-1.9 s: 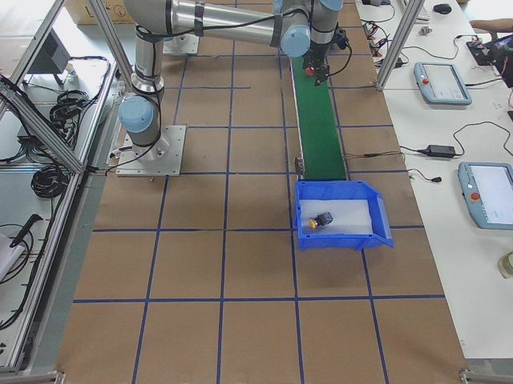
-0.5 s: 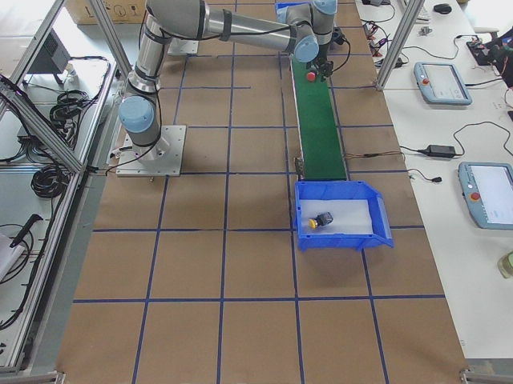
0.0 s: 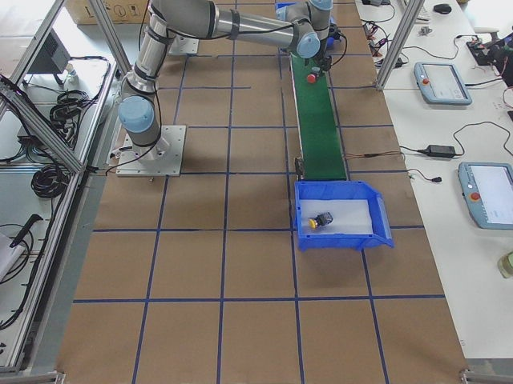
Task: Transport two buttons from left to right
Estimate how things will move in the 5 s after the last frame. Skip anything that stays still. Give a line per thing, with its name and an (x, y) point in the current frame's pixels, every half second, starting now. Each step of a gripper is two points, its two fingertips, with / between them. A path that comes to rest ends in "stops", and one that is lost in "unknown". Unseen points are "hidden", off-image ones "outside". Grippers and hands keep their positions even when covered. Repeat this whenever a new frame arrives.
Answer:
red push button with black body: (313, 76) (313, 78) (314, 80) (314, 82) (315, 84) (317, 87) (323, 93) (329, 99) (333, 127) (337, 154) (340, 180)
robot's right gripper: (307, 65)/(321, 75) (305, 65)/(320, 74) (305, 67)/(319, 76) (307, 70)/(322, 79) (310, 71)/(324, 80) (312, 79)/(324, 86) (316, 83)/(323, 87) (329, 92)/(336, 96) (338, 119)/(345, 124) (331, 162)/(337, 170) (333, 186)/(338, 196)

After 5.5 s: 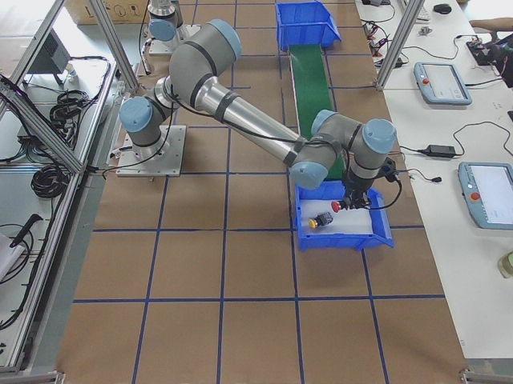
red push button with black body: (342, 205) (346, 209) (349, 213) (352, 217) stops
robot's right gripper: (347, 197)/(353, 207) (355, 205)/(360, 214) (357, 209)/(362, 218) (355, 210)/(360, 219) (355, 210)/(360, 220) (355, 209)/(361, 221) (358, 200)/(365, 212) (362, 159)/(370, 170) (359, 111)/(365, 121) (336, 71)/(341, 85) (303, 58)/(308, 75)

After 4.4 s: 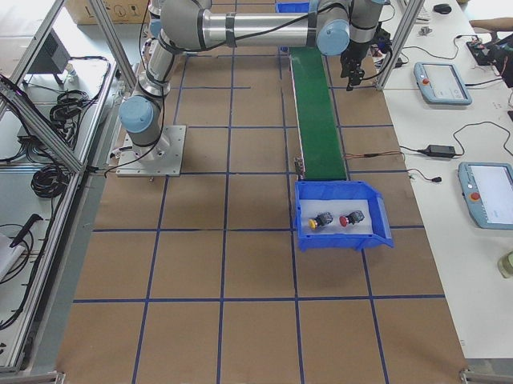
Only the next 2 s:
robot's right gripper: (343, 77)/(348, 89) (312, 60)/(316, 77) (282, 54)/(285, 70) (267, 50)/(270, 66) (272, 48)/(275, 65)

